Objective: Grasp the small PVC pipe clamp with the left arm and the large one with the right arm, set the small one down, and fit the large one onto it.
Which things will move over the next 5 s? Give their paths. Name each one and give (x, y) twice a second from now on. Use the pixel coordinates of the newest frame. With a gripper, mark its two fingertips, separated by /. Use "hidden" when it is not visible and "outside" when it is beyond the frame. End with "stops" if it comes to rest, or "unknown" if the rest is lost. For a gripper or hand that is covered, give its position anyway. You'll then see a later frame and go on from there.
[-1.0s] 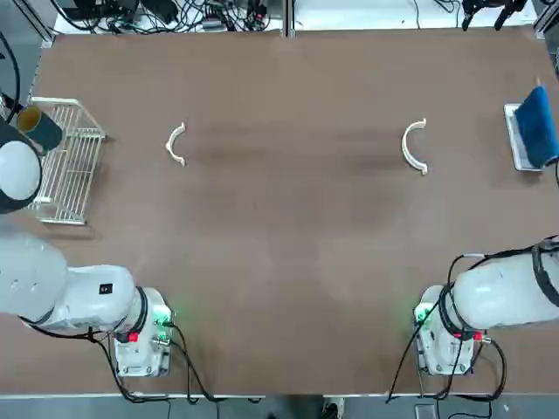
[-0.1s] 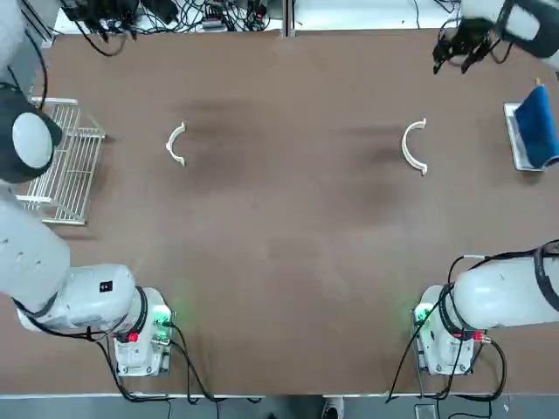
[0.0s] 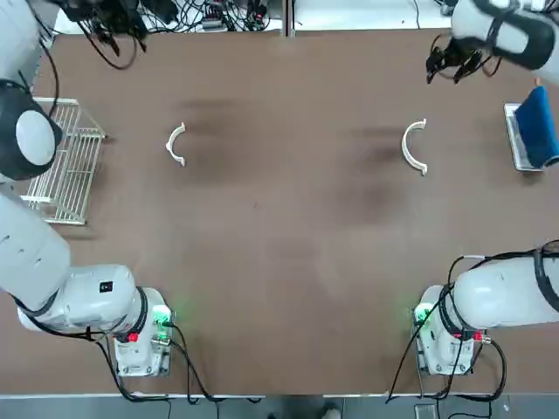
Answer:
small white pipe clamp: (176, 144) (176, 144) (176, 144) (176, 136) (176, 129) (200, 132) (242, 142) (283, 153) (299, 156) stops
large white pipe clamp: (414, 147) (414, 147) (414, 147) (415, 146) (415, 146) (418, 125) (422, 90) (426, 56) (406, 51) (369, 66) (338, 86)
left gripper: (118, 55)/(144, 51) (154, 114)/(176, 111) (161, 142)/(177, 141) (163, 136)/(175, 134) (165, 129)/(173, 128) (191, 133)/(198, 132) (233, 142)/(240, 142) (275, 152)/(283, 151) (286, 147)/(300, 146) (277, 131)/(300, 129) (223, 81)/(248, 76)
right gripper: (429, 83)/(456, 83) (407, 119)/(429, 120) (399, 140)/(414, 141) (401, 140)/(412, 142) (402, 141)/(410, 142) (404, 121)/(411, 121) (407, 87)/(414, 86) (409, 53)/(417, 52) (389, 49)/(397, 47) (354, 66)/(361, 64) (324, 82)/(331, 80)

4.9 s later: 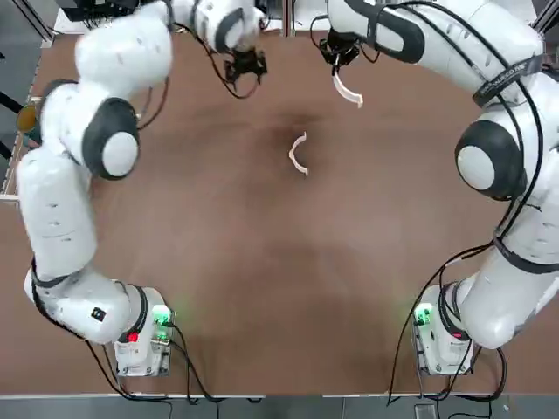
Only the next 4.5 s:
large white pipe clamp: (347, 78) (303, 117) (291, 143) (289, 150) (292, 155) stops
left gripper: (236, 88)/(260, 84) (172, 51)/(200, 44) (140, 24)/(167, 21) outside outside outside outside outside outside outside
right gripper: (333, 74)/(340, 72) (291, 112)/(297, 111) (279, 138)/(285, 138) (277, 147)/(283, 147) (279, 153)/(286, 153) (276, 149)/(290, 150) (295, 107)/(321, 110) (365, 22)/(397, 28) (446, 17)/(480, 23) (486, 21)/(520, 20)

